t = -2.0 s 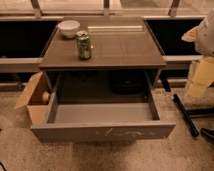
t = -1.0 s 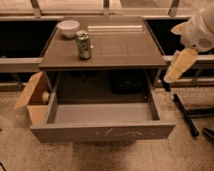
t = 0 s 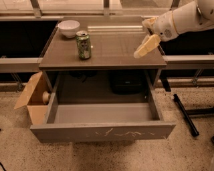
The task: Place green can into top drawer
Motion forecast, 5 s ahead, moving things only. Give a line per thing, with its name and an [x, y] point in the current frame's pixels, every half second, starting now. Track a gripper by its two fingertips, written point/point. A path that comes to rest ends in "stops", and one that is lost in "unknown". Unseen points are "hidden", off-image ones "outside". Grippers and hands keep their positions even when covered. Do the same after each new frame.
green can: [84, 45] [84, 45] [84, 45] [84, 45] [84, 45] [84, 45] [84, 45] [84, 45] [84, 43] [84, 40] [84, 35]
gripper with yellow fingers: [136, 56]/[142, 23] [133, 55]/[141, 23] [119, 53]/[130, 23] [105, 50]/[119, 23] [95, 49]/[110, 23] [86, 48]/[102, 23] [79, 48]/[95, 23] [76, 44]/[87, 26] [76, 39]/[83, 29] [76, 36]/[82, 25] [77, 31]/[82, 18]

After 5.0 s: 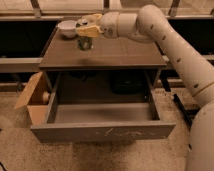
green can: [84, 35] [81, 38] [77, 46] [75, 66] [75, 79] [78, 89] [84, 100] [91, 103] [97, 100] [101, 98] [103, 98]
gripper with yellow fingers: [77, 31]/[82, 18] [73, 34]/[78, 21] [68, 43]/[73, 27] [66, 64]/[70, 47] [66, 77]/[71, 61] [69, 88]/[74, 72] [76, 100]/[80, 85] [84, 102]/[87, 88] [90, 100]/[94, 86] [94, 97]/[98, 83] [96, 97]/[99, 84]

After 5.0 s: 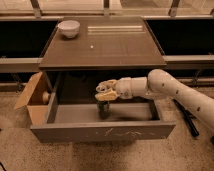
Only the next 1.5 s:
green can: [103, 98] [102, 99] [103, 98] [98, 104]
gripper with yellow fingers: [96, 97]/[99, 84] [96, 97]/[99, 85] [96, 96]/[100, 85] [101, 105]/[109, 81]

